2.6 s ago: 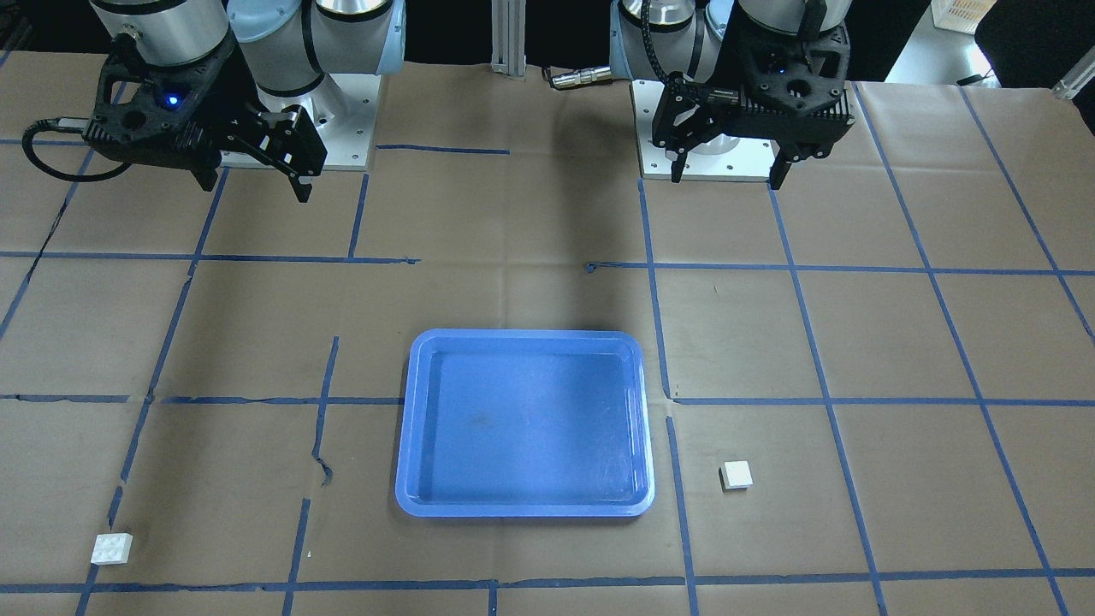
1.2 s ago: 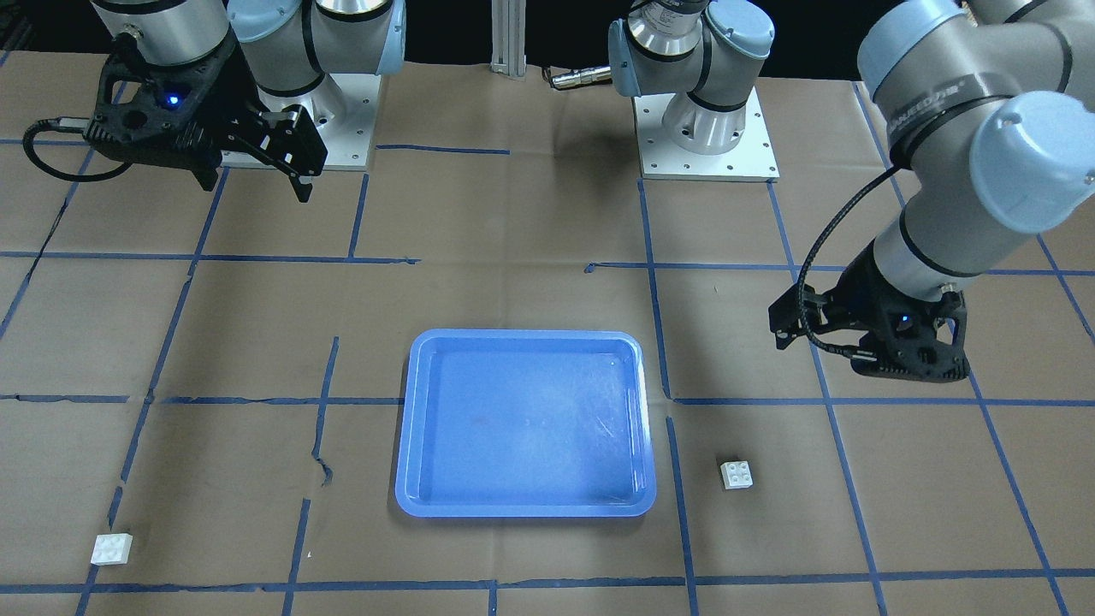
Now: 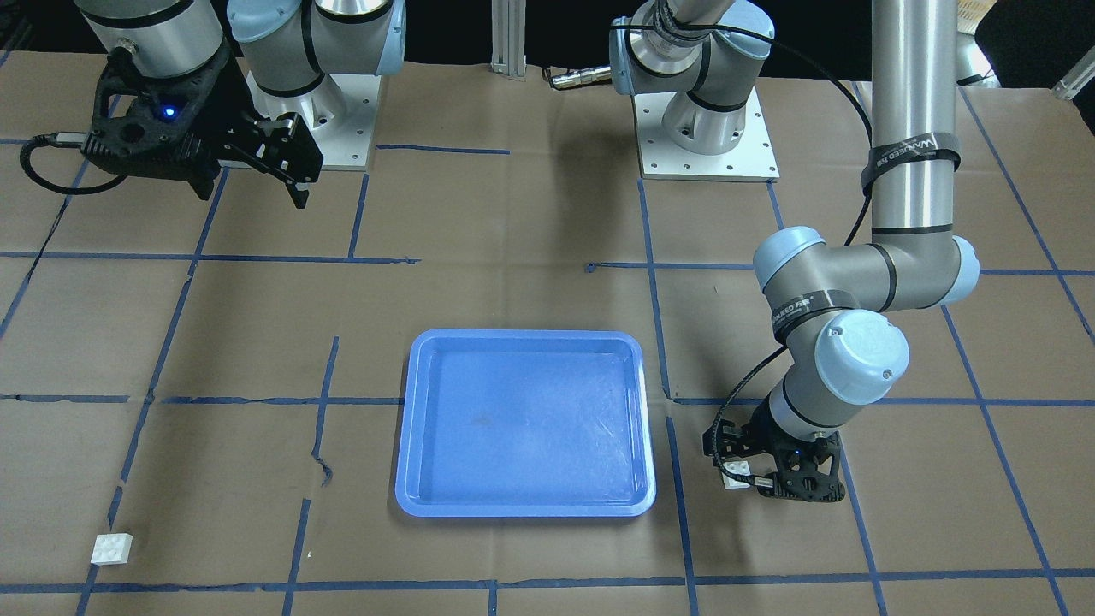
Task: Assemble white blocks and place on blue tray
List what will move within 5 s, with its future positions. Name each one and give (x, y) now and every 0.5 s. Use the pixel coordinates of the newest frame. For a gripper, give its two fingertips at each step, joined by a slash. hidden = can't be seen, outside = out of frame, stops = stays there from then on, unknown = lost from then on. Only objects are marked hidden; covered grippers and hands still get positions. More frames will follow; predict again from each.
small white block: (736, 474) (741, 474) (697, 462) (651, 450) (598, 434) (557, 417) (544, 410) stops
robot's left gripper: (779, 463)/(718, 458) (763, 475)/(721, 472) (757, 478)/(733, 476) (701, 462)/(676, 454) (596, 435)/(579, 417) (562, 430)/(557, 408) (547, 420)/(545, 398) (547, 428)/(544, 392) (559, 407)/(552, 346) (616, 294)/(601, 227) (701, 253)/(649, 196)
robot's right gripper: (301, 203)/(214, 196) (267, 213)/(177, 220) (199, 243)/(111, 267) (167, 334)/(79, 369) (140, 414)/(58, 463) (113, 475)/(54, 549) (100, 528)/(71, 609) (107, 531)/(82, 609) (134, 514)/(115, 587) (129, 521)/(110, 585) (114, 535)/(99, 583)

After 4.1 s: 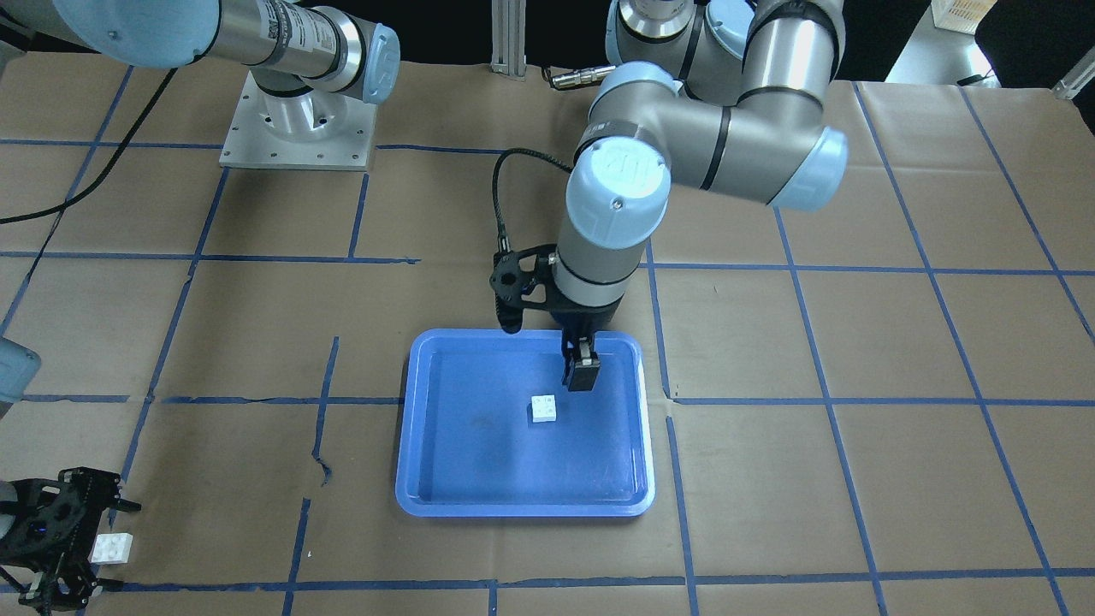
small white block: (111, 549) (110, 553) (110, 556) (97, 558) (220, 528) (356, 494) (472, 464) (501, 442) (512, 422) (519, 410) (521, 409)
robot's left gripper: (569, 383)/(561, 320) (634, 277)/(613, 211) (722, 241)/(658, 191) (770, 200)/(683, 186) (775, 183)/(689, 182) stops
robot's right gripper: (136, 512)/(117, 584) (124, 524)/(105, 587) (113, 540)/(101, 577) (101, 545)/(91, 575) (151, 532)/(140, 563) (346, 481)/(339, 511) (482, 447)/(476, 474) (503, 415)/(498, 438) (511, 402)/(507, 424) (520, 400)/(516, 422) (522, 399)/(518, 420)

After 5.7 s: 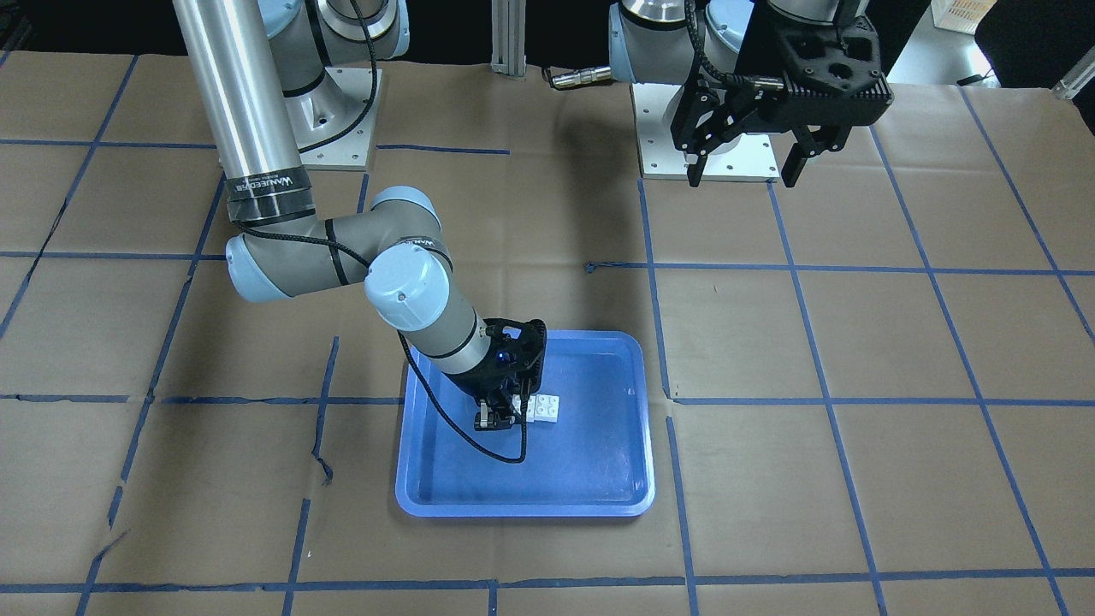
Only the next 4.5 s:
robot's right gripper: (523, 397)/(520, 419) (524, 396)/(521, 417) (528, 392)/(525, 414) (529, 394)/(526, 416) (529, 395)/(526, 417) (529, 393)/(526, 419) (526, 386)/(519, 429) (485, 386)/(457, 444) (398, 366)/(336, 409) (296, 287)/(212, 305)

